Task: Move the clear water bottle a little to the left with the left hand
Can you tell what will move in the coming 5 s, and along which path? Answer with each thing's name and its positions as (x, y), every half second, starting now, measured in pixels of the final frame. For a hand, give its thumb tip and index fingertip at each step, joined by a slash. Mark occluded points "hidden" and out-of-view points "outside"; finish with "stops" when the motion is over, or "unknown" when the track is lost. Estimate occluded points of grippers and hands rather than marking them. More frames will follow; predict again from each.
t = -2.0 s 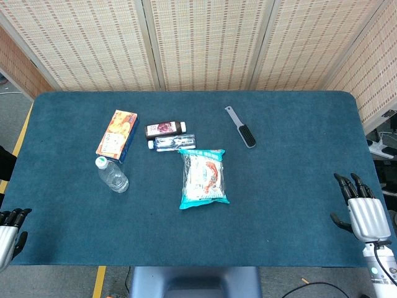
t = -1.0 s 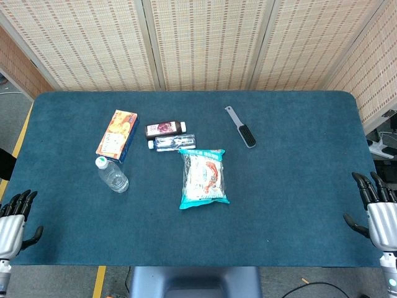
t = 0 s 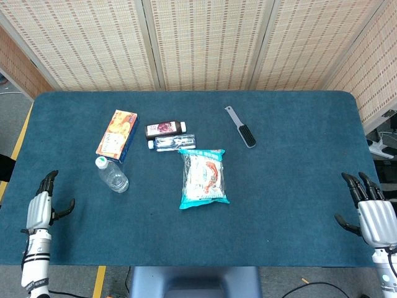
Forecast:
clear water bottle with white and green cap: (112, 176) (112, 176) (112, 176) (113, 176) (114, 175) (118, 175) (120, 176) (118, 177) (99, 170) (97, 171) (98, 175)
left robot hand: (74, 199)/(58, 171) (86, 193)/(70, 166) (103, 189)/(89, 163) (114, 188)/(101, 162) (122, 187)/(108, 162) (127, 184)/(112, 159) (129, 185)/(117, 160) (124, 182)/(118, 162) (105, 179)/(101, 157) (103, 178)/(97, 158) (102, 179)/(90, 166)

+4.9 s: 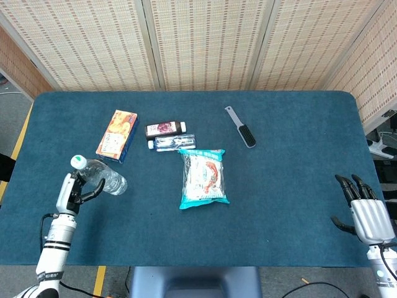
clear water bottle with white and green cap: (100, 175) (87, 172) (92, 174) (85, 169) (88, 168) (90, 168) (88, 171) (94, 178) (96, 181) (93, 180) (91, 179)
left robot hand: (104, 179)/(91, 168) (95, 178)/(86, 160) (97, 179)/(86, 166) (93, 174)/(83, 154) (97, 175)/(91, 152) (99, 175)/(94, 153) (96, 177)/(87, 157) (101, 181)/(90, 164) (103, 188)/(89, 165) (95, 193)/(79, 165) (66, 193)/(60, 165)

